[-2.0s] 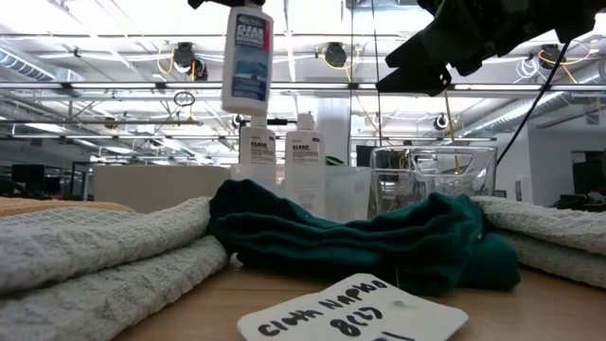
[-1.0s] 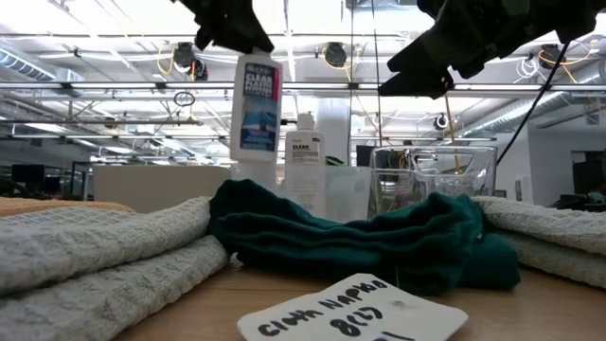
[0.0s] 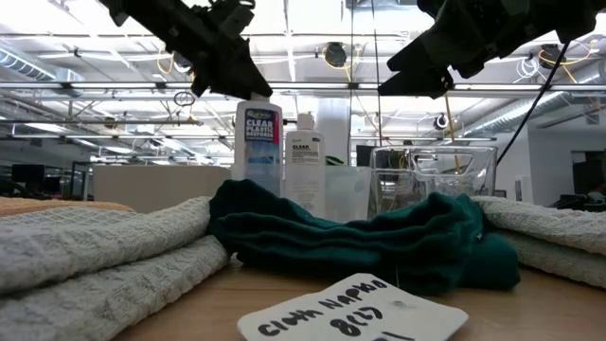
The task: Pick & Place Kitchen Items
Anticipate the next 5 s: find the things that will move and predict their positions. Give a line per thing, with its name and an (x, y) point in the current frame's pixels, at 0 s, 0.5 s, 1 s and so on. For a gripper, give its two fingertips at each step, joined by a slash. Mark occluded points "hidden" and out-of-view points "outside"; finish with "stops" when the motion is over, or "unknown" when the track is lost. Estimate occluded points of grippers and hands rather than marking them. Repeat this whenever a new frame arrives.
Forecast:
robot's left gripper: (266, 98)/(272, 93) (263, 108)/(269, 103) (266, 117)/(274, 111) (266, 112)/(277, 103) (270, 98)/(281, 88) (264, 70)/(275, 55) stops
robot's right gripper: (385, 90)/(377, 109) (385, 89)/(377, 108) (386, 91)/(377, 109) (388, 84)/(379, 104) outside/(435, 35) outside outside outside outside outside outside

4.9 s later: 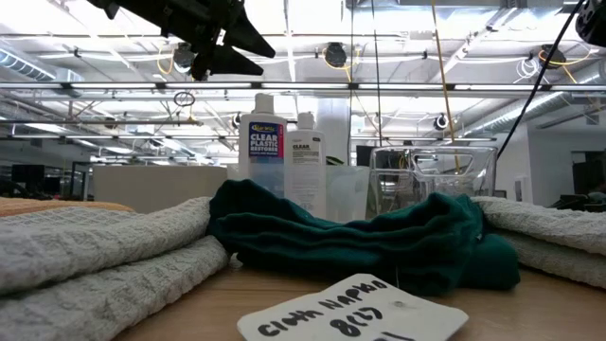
white plastic restorer bottle with blue label: hidden hidden hidden hidden (566, 106) (515, 121) (442, 141) (407, 148) (386, 112) (351, 86) (331, 111)
robot's left gripper: (264, 71)/(275, 55) (264, 72)/(275, 55) (264, 72)/(275, 55) (264, 71)/(275, 55) (264, 71)/(275, 55) (264, 71)/(275, 55) (264, 72)/(275, 56) (268, 89)/(280, 76) stops
robot's right gripper: outside outside outside outside outside/(595, 16) (502, 37)/(488, 48) (431, 90)/(424, 95) (397, 98)/(393, 103) (385, 65)/(382, 71) (351, 23)/(350, 29) (333, 67)/(335, 71)

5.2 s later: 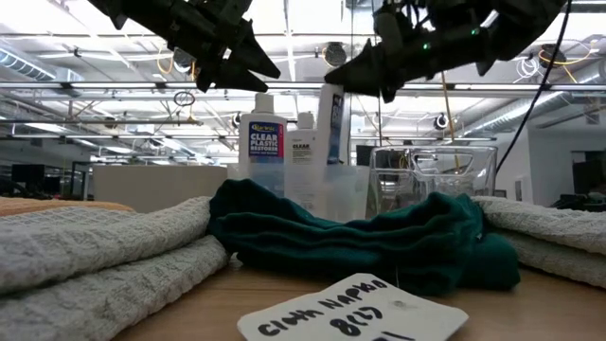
white plastic restorer bottle with blue label: (329, 133) (321, 160) stops
folded cream dish towel: (555, 237) (555, 237) (555, 237) (555, 237) (555, 237) (555, 237) (556, 241) (556, 242) (534, 225) (480, 185) (445, 147)
robot's right gripper: (326, 92)/(328, 96) (316, 123)/(318, 125) (315, 121)/(319, 126) (340, 51)/(336, 69) (486, 98)/(442, 131) (487, 236)/(453, 242) (584, 244)/(530, 262) (538, 255)/(514, 262) (541, 246)/(539, 246) (466, 147)/(466, 147) (432, 104)/(432, 104)

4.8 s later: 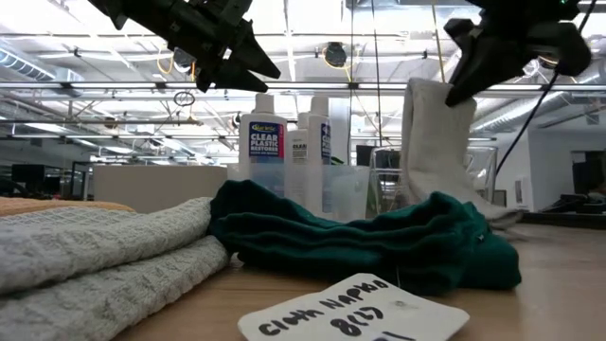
folded cream dish towel: (447, 161) (442, 127) (439, 136) (421, 187) (424, 204) (426, 211) stops
robot's right gripper: (442, 118)/(442, 118) (426, 93)/(426, 93) (405, 132)/(405, 132) (397, 179)/(397, 179) (391, 202)/(390, 201) (391, 188)/(388, 180) (376, 115)/(377, 107) (383, 55)/(376, 65) (398, 34)/(385, 47) (399, 11)/(383, 29) (358, 222)/(356, 221)

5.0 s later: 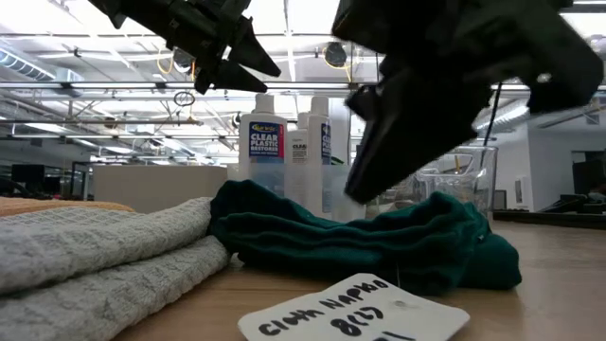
dark green cloth napkin: (365, 240) (447, 245) (468, 248) stops
white handwritten paper tag: (353, 314) (443, 319) (487, 327) (487, 327) (487, 327) (487, 327) (487, 327) (487, 327) (487, 327) (493, 329) (500, 334)
robot's right gripper: (358, 222)/(356, 221) (450, 282)/(450, 282) (421, 166)/(419, 168) (469, 209)/(462, 224) (468, 181)/(446, 194) (467, 160)/(446, 178) (501, 186)/(483, 202) (515, 197)/(503, 224) (528, 232)/(509, 262) (495, 273)/(482, 307) (528, 314)/(504, 326)

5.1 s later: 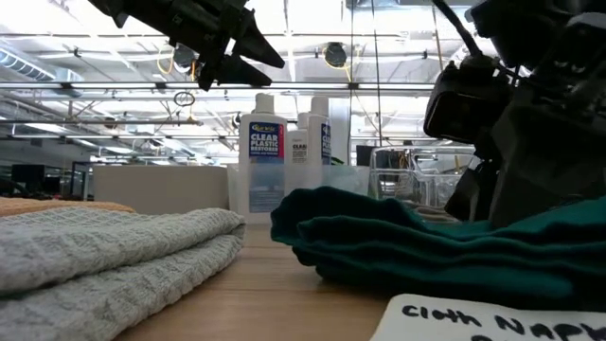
dark green cloth napkin: (464, 252) (472, 217) (480, 182) (447, 143) (415, 120) (405, 122) (424, 152) (433, 164) (448, 167) (452, 167) (444, 170)
white handwritten paper tag: (502, 335) (497, 291) (492, 246) (484, 213) (439, 185) (414, 184) hidden hidden hidden hidden hidden
robot's right gripper: (528, 318)/(508, 325) (537, 273)/(537, 273) (488, 161)/(488, 161) (443, 127)/(443, 127) (416, 112)/(416, 112) (411, 101)/(411, 101) (425, 135)/(425, 135) (444, 148)/(444, 148) (475, 158)/(475, 158) (490, 161)/(490, 161) (463, 153)/(463, 153)

